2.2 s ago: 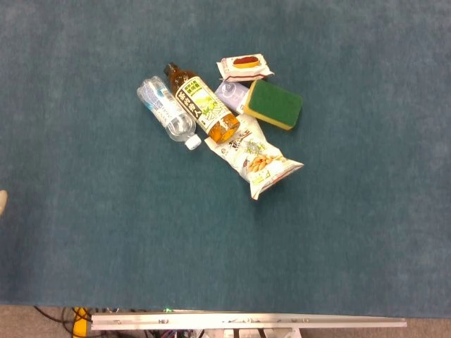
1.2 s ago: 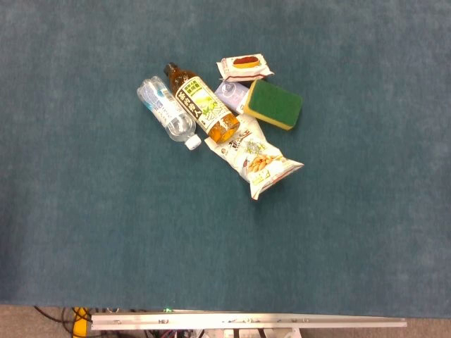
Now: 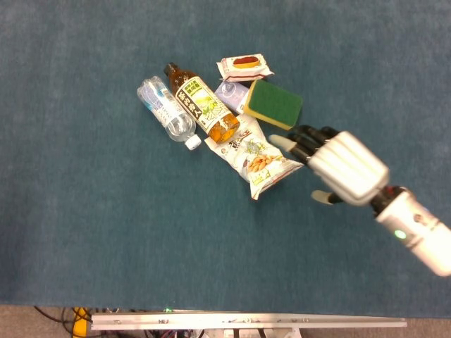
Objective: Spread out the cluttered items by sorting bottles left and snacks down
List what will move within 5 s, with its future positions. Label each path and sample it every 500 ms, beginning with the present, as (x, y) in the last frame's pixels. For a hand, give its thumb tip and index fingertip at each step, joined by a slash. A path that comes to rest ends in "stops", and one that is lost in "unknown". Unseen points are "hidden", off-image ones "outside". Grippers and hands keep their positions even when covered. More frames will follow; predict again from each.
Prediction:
white peanut snack bag: (252, 155) (252, 155) (253, 156) (258, 174) (274, 211) (289, 231) (296, 233) (302, 239) stops
right robot hand: (314, 195)/(272, 139) (284, 192)/(245, 147) (273, 188)/(246, 154) (283, 202)/(257, 170) (305, 238)/(278, 209) (317, 255)/(280, 222) (323, 243)/(276, 198) (335, 219)/(294, 168) (331, 178)/(299, 120) (321, 148)/(295, 87) (297, 128)/(273, 63)

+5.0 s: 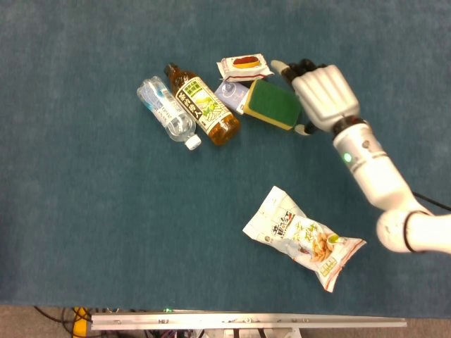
small red and yellow snack packet: (245, 68) (245, 68) (245, 68) (245, 68) (246, 70) (248, 71) (250, 73) (249, 71) (251, 73) (257, 76) (262, 98)
green and yellow sponge: (273, 104) (273, 104) (273, 104) (275, 106) (278, 108) (279, 111) (279, 111) (278, 107) (277, 108) (277, 113) (278, 113)
right robot hand: (297, 128)/(273, 63) (273, 103)/(255, 41) (256, 87)/(242, 37) (252, 88)/(242, 46) (255, 89)/(248, 54) (260, 89)/(253, 57) (262, 93)/(248, 42) (261, 94)/(245, 37) (260, 94)/(247, 47) (265, 96)/(252, 52) (275, 117)/(257, 74)

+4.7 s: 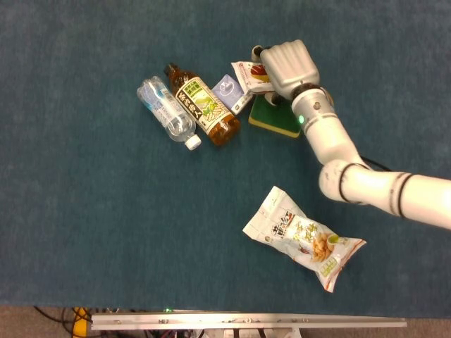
small red and yellow snack packet: (259, 77) (264, 113) (273, 187) (278, 232) (244, 232) (238, 230) stops
left robot hand: outside outside outside outside outside outside (43, 192)/(47, 141) (109, 177)/(133, 135) (133, 160)/(157, 119) (147, 151)/(171, 114) (153, 148)/(177, 111)
right robot hand: (268, 96)/(256, 54) (279, 131)/(257, 88) (297, 201)/(265, 166) (304, 242)/(263, 215) (305, 239)/(254, 206) (332, 203)/(291, 155) (374, 165)/(347, 101) (402, 168)/(383, 101) (407, 180)/(387, 113) (405, 182)/(385, 117) (409, 182)/(390, 116)

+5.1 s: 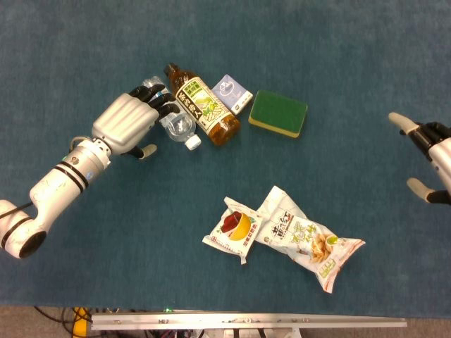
clear water bottle: (168, 111) (166, 111) (148, 115) (142, 118) (143, 117) (140, 117) (129, 123) (108, 136) (74, 150) (76, 182) (89, 189)
left robot hand: (154, 147)/(178, 110) (151, 146)/(175, 110) (114, 154)/(137, 115) (123, 148)/(147, 111) (134, 149)/(160, 112) (136, 145)/(161, 111) (131, 146)/(151, 114) (113, 153)/(129, 121) (78, 168)/(92, 133) (82, 198)/(95, 165) (93, 205)/(108, 173)
right robot hand: (409, 182)/(391, 116) (412, 182)/(395, 116) (410, 184)/(393, 118) (413, 186)/(396, 120) (417, 185)/(401, 119) (419, 185)/(404, 118) (419, 185)/(405, 118) (418, 184)/(403, 117) (414, 183)/(399, 116) stops

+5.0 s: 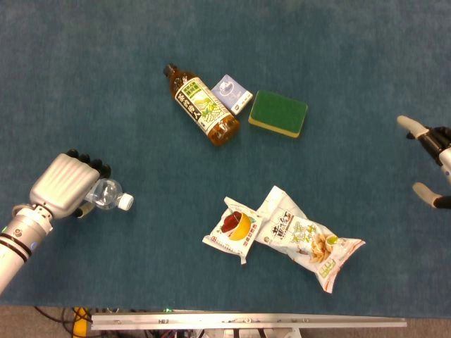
brown tea bottle: (202, 106) (202, 106) (202, 106) (202, 106) (202, 106) (202, 106) (202, 106) (202, 106) (199, 108) (181, 122) (167, 132)
left robot hand: (93, 205)/(108, 173) (87, 205)/(113, 159) (99, 181)/(133, 135) (146, 161)/(176, 118) (111, 151)/(135, 104) (57, 151)/(73, 97) (28, 160)/(40, 104) (18, 167)/(28, 110) (12, 169)/(22, 112) (16, 170)/(26, 113) (52, 171)/(70, 119)
right robot hand: (416, 186)/(400, 119) (417, 185)/(402, 118) (414, 185)/(398, 118) (406, 185)/(390, 119) (375, 170)/(354, 106) (304, 163)/(294, 97) (249, 152)/(247, 90) (228, 150)/(230, 92) (216, 161)/(215, 102) (203, 181)/(193, 119) (243, 155)/(234, 86)

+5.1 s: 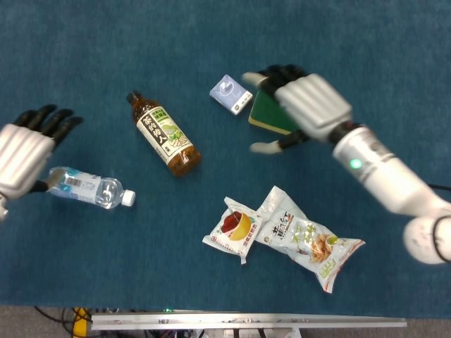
brown tea bottle: (164, 134) (165, 134) (165, 134) (165, 134) (166, 133) (167, 132) (150, 137) (120, 139) (106, 145) (107, 150) (108, 151)
left robot hand: (61, 171)/(81, 120) (115, 170)/(144, 125) (140, 164)/(178, 130) (136, 161)/(178, 132) (147, 161)/(187, 131) (153, 161)/(191, 133) (147, 162)/(178, 135) (123, 163)/(149, 133) (109, 169)/(137, 139) (102, 169)/(134, 136) (97, 151)/(129, 109)
right robot hand: (253, 147)/(245, 77) (307, 133)/(307, 56) (343, 164)/(342, 84) (356, 190)/(352, 109) (360, 190)/(358, 110) (365, 188)/(363, 109) (365, 189)/(364, 108) (363, 191)/(360, 110) (366, 192)/(363, 111) (369, 191)/(368, 109) (380, 187)/(377, 103)

